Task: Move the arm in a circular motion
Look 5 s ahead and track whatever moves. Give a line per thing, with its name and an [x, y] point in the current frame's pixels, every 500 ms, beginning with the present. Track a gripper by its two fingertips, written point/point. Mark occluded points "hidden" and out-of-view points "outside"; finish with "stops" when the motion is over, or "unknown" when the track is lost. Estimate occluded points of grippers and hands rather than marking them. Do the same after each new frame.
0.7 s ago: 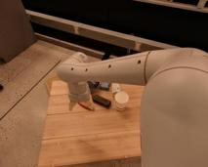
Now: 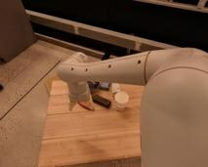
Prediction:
robot's right gripper: [72, 110]/[93, 108] [72, 110]/[93, 108] [72, 110]/[93, 108] [77, 105]/[97, 103] [103, 77]/[122, 74] [102, 68]/[119, 62] [79, 74]/[95, 63] [63, 92]/[79, 80] [69, 96]/[87, 86] [93, 85]/[113, 80] [102, 66]/[122, 63]

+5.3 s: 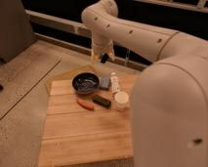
robot's right gripper: [90, 65]/[109, 60] [73, 76]/[89, 67] [67, 89]/[85, 81] [82, 90]/[101, 84] [101, 75]/[121, 72] [92, 67]/[110, 62] [74, 74]/[91, 66] [65, 87]/[82, 77] [69, 95]/[86, 86] [84, 92]/[103, 86] [103, 78]/[123, 74]

